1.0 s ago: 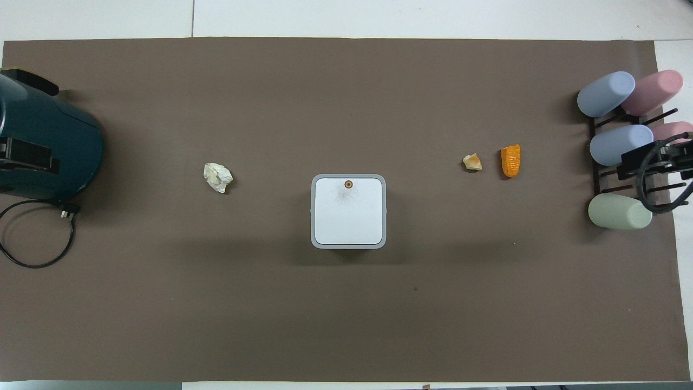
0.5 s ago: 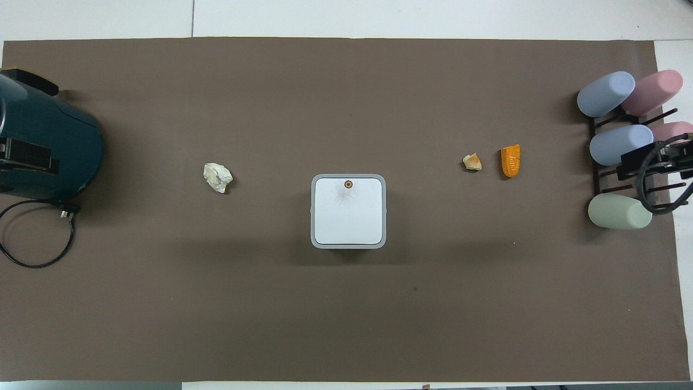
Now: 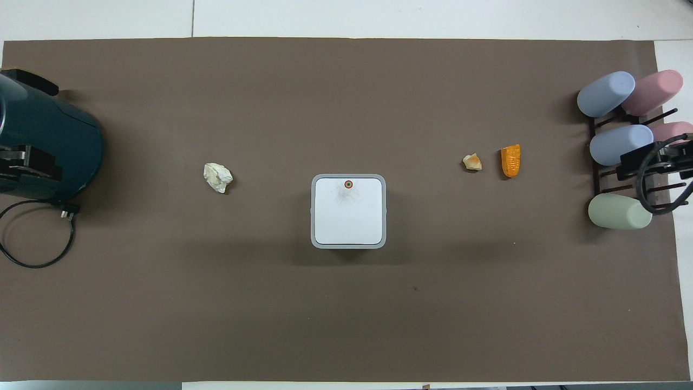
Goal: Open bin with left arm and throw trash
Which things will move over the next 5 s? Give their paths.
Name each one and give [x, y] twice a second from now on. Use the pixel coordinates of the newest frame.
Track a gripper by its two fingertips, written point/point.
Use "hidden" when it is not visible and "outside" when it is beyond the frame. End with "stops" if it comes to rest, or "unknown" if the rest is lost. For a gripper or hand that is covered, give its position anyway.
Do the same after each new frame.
white bin lid: [349, 211] [349, 211] [349, 211] [349, 211] [349, 211] [349, 219] [349, 235] stops
orange food piece: [510, 160] [510, 160] [510, 160] [510, 160] hidden hidden [393, 180] [360, 196] [369, 211] stops
robot's left gripper: [64, 171]/[34, 171] [168, 157]/[167, 157] [277, 171]/[276, 171] [341, 173]/[340, 172] [351, 182]/[351, 182] [333, 196]/[333, 196] [249, 203]/[248, 203] [170, 179]/[133, 183] [91, 166]/[33, 168] [117, 153]/[63, 154] [194, 165]/[151, 168]
robot's right gripper: [675, 167]/[617, 168] [572, 157]/[528, 162] [528, 153]/[493, 157] [515, 156]/[501, 159] [508, 148]/[493, 150] [486, 152]/[470, 154] [425, 169]/[409, 166] [362, 198]/[345, 193] [403, 183]/[359, 178] [511, 136]/[469, 144] [499, 160]/[463, 171]

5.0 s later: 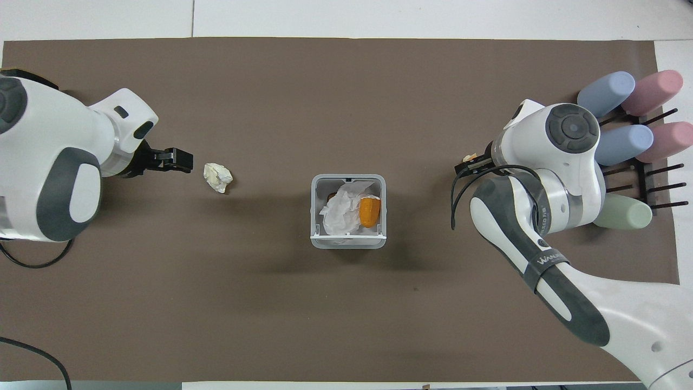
crumpled white paper ball: [218, 177] [218, 177] [218, 177] [237, 173] [293, 189] [345, 218] [363, 230] stops
small bread scrap: [472, 163] [472, 163] [472, 163] [472, 161] hidden hidden hidden hidden [343, 232] stops
robot's left gripper: [193, 165]/[150, 168] [221, 164]/[184, 170] [231, 170]/[213, 175] [222, 162]/[220, 163] [305, 187]/[304, 187] [349, 204]/[330, 206] [292, 176]/[246, 186] [177, 166]/[130, 172] [85, 162]/[31, 166] [53, 165]/outside [59, 167]/outside
robot's right gripper: [499, 160]/[464, 171] [491, 162]/[463, 172] [481, 166]/[471, 169] [486, 164]/[475, 168] [489, 159]/[487, 160] [491, 159]/[488, 160] [458, 162]/[455, 162] [350, 189]/[345, 187] [368, 200]/[334, 187] [504, 151]/[452, 146] [617, 173]/[556, 174]

